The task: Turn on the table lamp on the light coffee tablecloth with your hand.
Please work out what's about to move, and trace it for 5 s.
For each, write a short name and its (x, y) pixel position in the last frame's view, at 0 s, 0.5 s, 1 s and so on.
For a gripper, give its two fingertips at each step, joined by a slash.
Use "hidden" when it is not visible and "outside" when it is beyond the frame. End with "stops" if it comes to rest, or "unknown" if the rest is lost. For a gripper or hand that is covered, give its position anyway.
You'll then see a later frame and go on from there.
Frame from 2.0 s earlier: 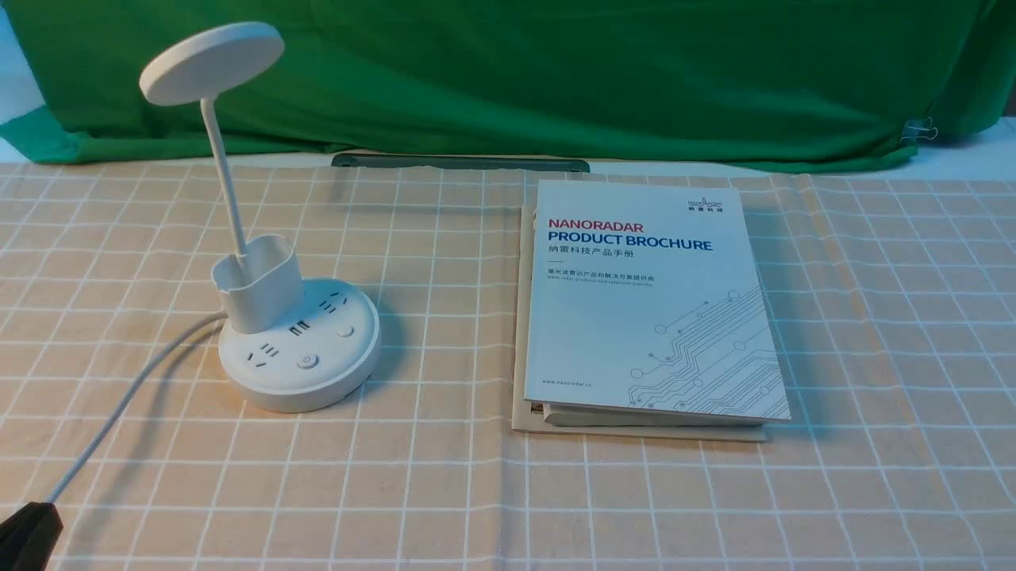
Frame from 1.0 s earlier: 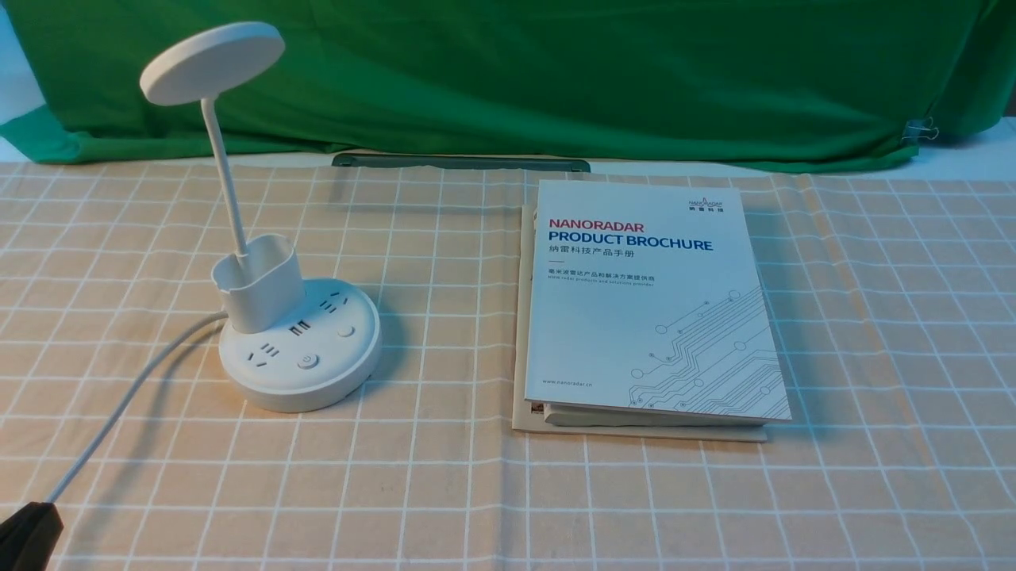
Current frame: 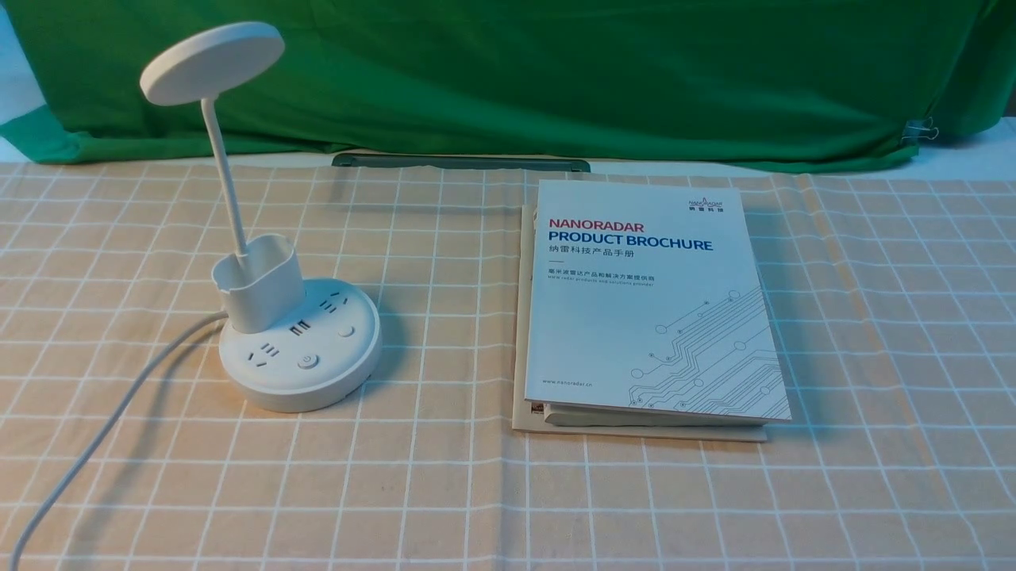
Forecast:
robot's left gripper: outside outside (65, 286)/(65, 286) (339, 448)/(339, 448) (396, 315)/(396, 316) (367, 316)/(367, 316) (369, 329)/(369, 329) (368, 337)/(368, 337) (367, 334)/(367, 334) (369, 329)/(369, 329) (371, 339)/(372, 339)

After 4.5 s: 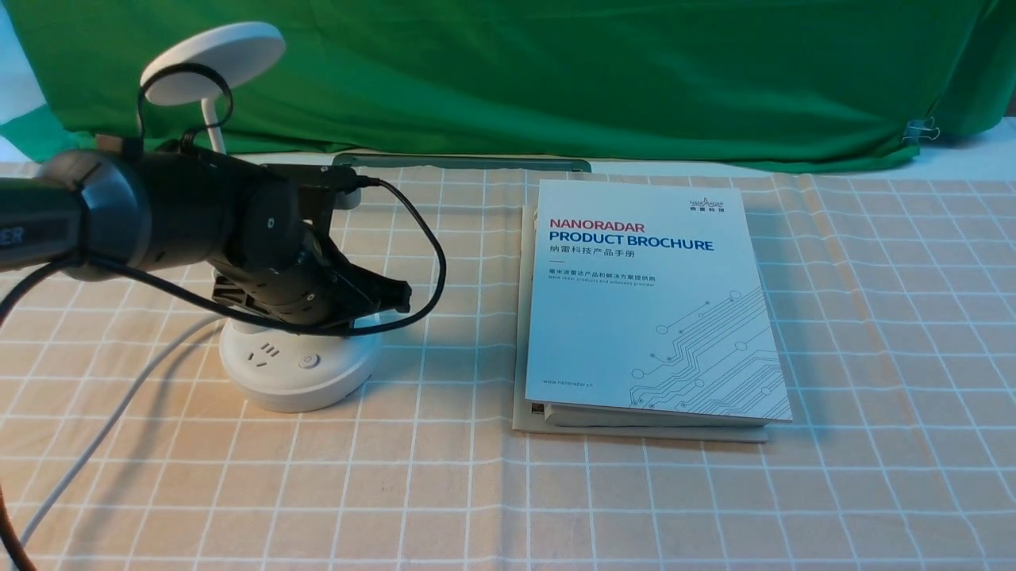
robot's left gripper: (369, 329)/(369, 329) (371, 339)/(372, 339) (412, 366)/(412, 366) (382, 319)/(382, 319) (184, 308)/(184, 308) (13, 497)/(13, 497) (21, 511)/(22, 511) stops

